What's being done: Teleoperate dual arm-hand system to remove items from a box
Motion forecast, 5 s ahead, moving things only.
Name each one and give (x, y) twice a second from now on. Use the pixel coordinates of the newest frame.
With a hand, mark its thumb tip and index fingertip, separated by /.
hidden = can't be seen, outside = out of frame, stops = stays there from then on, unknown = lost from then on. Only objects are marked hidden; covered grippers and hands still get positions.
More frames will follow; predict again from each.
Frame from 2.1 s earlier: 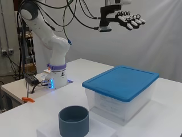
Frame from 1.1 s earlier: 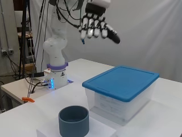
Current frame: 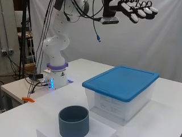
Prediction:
five-fingered robot hand: (153, 17)/(157, 12) (150, 26)/(153, 30) (133, 41)/(131, 53) (125, 46)/(116, 59) (131, 40)/(126, 53) (130, 51)/(122, 65) (110, 70)/(92, 85) (102, 82)/(82, 99) (110, 84)/(92, 102) (113, 84)/(96, 102) (110, 85)/(98, 101)

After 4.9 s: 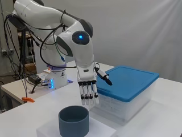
blue plastic lid: (121, 82) (122, 82) (125, 78) (130, 72) (135, 65) (130, 61) (105, 67) (94, 70) (92, 71) stops
five-fingered robot hand: (111, 84)/(98, 104) (104, 86)/(99, 93) (110, 80)/(106, 86) (122, 69)/(120, 76) (130, 61)/(135, 65) (141, 51)/(147, 52) (142, 51)/(150, 54) (144, 46)/(151, 49) (136, 57)/(144, 60) (128, 72)/(137, 77) (129, 77)/(138, 82)

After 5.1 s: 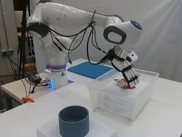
red and white snack packet: (125, 83) (125, 83) (124, 83) (123, 80) (126, 71) (125, 68) (108, 77) (89, 88) (84, 90) (77, 94) (70, 116)
five-fingered robot hand: (129, 78)/(139, 82) (127, 79)/(135, 84) (124, 81)/(128, 87) (123, 79)/(127, 82) (126, 68)/(130, 70) (123, 64)/(127, 65) (106, 72)/(109, 73) (86, 81)/(89, 83) (82, 84)/(83, 87) (77, 86)/(75, 91) (78, 94)/(66, 107)

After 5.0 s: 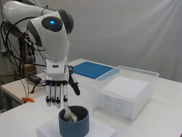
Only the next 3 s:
five-fingered robot hand: (78, 94)/(66, 107) (85, 90)/(60, 111) (102, 79)/(87, 95) (118, 55)/(114, 67) (130, 42)/(135, 49) (134, 38)/(141, 40) (132, 37)/(139, 39)

